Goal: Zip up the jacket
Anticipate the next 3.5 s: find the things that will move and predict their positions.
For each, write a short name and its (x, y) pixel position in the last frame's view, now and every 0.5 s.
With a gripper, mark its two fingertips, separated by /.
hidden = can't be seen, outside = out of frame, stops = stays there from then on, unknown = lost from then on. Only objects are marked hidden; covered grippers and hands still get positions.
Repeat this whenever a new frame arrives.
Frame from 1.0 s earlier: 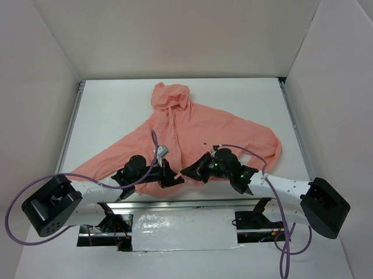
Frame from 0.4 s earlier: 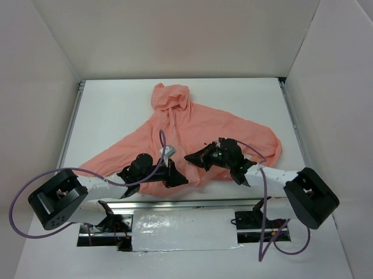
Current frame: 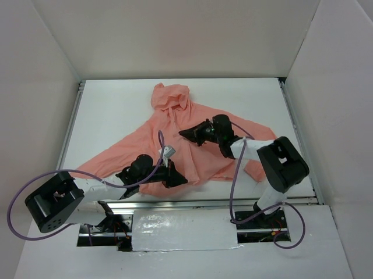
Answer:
salmon pink hooded jacket: (184, 144) (184, 140) (186, 124) (187, 123) (190, 127) stops
robot's left gripper: (187, 180)/(187, 180) (185, 181)/(185, 181) (186, 172)/(186, 172) (184, 171)/(184, 171) (172, 178)/(186, 184) (138, 139)/(156, 135) (79, 125)/(100, 112) (64, 155)/(85, 142)
robot's right gripper: (180, 132)/(180, 132) (183, 66)/(183, 66) (195, 45)/(195, 45) (198, 45)/(198, 45) (207, 33)/(209, 42) (226, 42)/(239, 52) (259, 125)/(278, 127) (268, 148)/(288, 151)

